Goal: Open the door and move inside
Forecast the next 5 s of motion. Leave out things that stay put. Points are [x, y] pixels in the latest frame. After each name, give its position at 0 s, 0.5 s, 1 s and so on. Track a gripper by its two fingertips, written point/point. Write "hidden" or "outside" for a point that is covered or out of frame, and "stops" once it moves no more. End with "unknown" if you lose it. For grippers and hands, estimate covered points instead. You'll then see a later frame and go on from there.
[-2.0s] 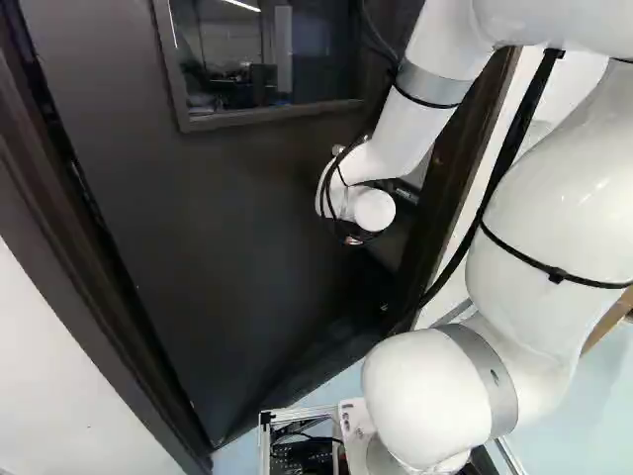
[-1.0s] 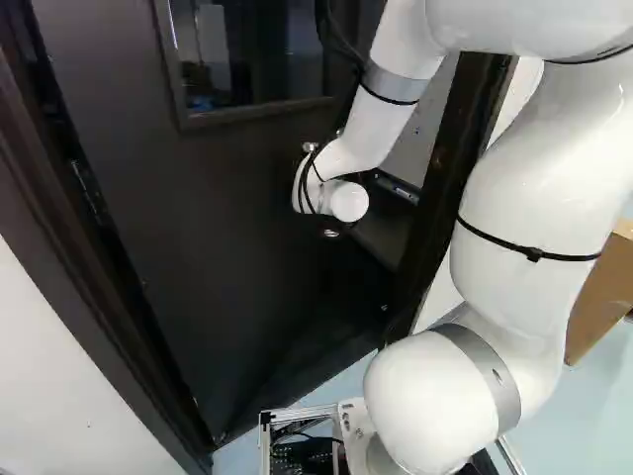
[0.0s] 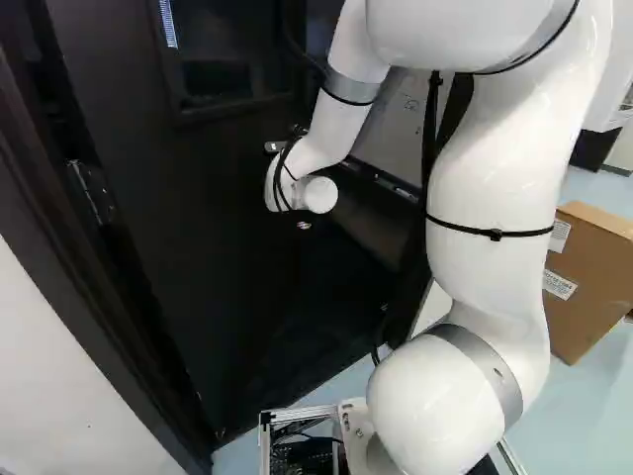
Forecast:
dark door with window: [184, 193] [174, 193] [163, 193] [149, 193] [135, 193] [125, 193] [119, 194] [115, 194] stops
robot's right gripper: [262, 183]/[299, 180] [244, 184]/[280, 178] [224, 186]/[260, 177] [205, 189]/[241, 177] [185, 193]/[220, 177] [170, 198]/[205, 179] [161, 204]/[195, 181] [151, 207]/[183, 181] [139, 208]/[171, 181] [129, 209]/[161, 181] [138, 207]/[170, 180]

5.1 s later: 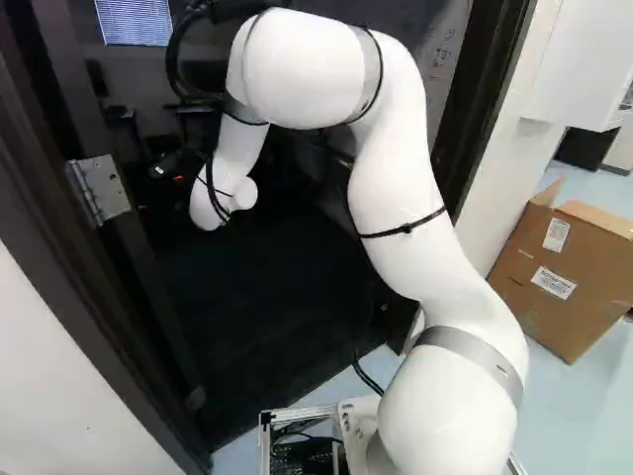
robot's right gripper: [142, 205]/[174, 180] [165, 197]/[200, 176] [190, 188]/[226, 174] [214, 182]/[250, 173] [233, 180]/[269, 173] [249, 179]/[285, 174] [263, 179]/[299, 175] [278, 181]/[314, 177] [291, 185]/[329, 182] [305, 189]/[343, 187] [320, 193]/[360, 192]

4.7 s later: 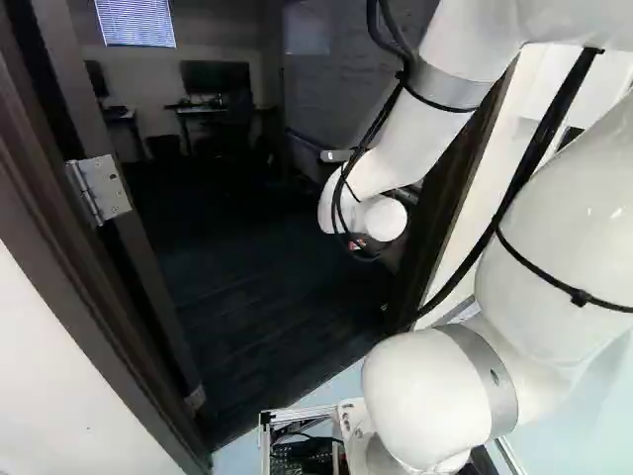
dark door with window: [111, 195] [111, 195] [111, 195] [104, 197] [99, 200] [104, 201] [111, 202] [119, 204] [121, 208] [106, 221] [91, 239]
robot's right gripper: [310, 190]/[350, 189] [323, 193]/[364, 193] stops

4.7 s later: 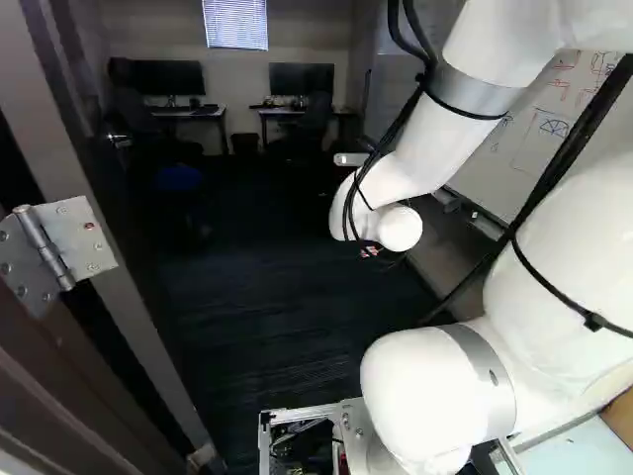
dark door with window: [97, 228] [86, 246] [76, 264] [62, 280] [54, 293] [47, 317] [45, 346] [43, 375] [42, 402] [38, 419] [35, 431]

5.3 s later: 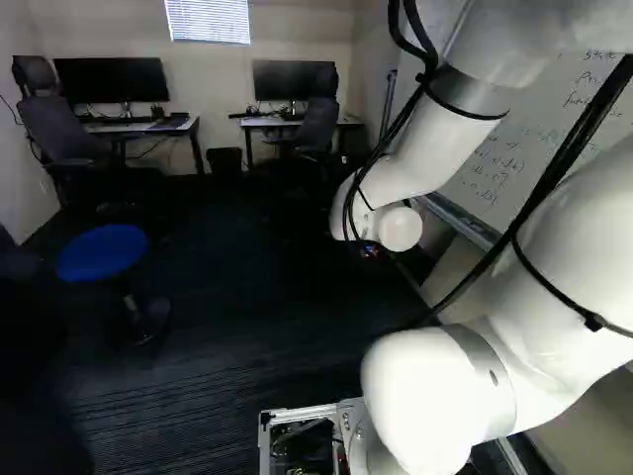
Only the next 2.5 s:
robot's right gripper: [324, 193]/[364, 193] [324, 193]/[364, 193] [324, 194]/[364, 193] [325, 199]/[366, 198] [327, 210]/[369, 208] [328, 215]/[370, 213]

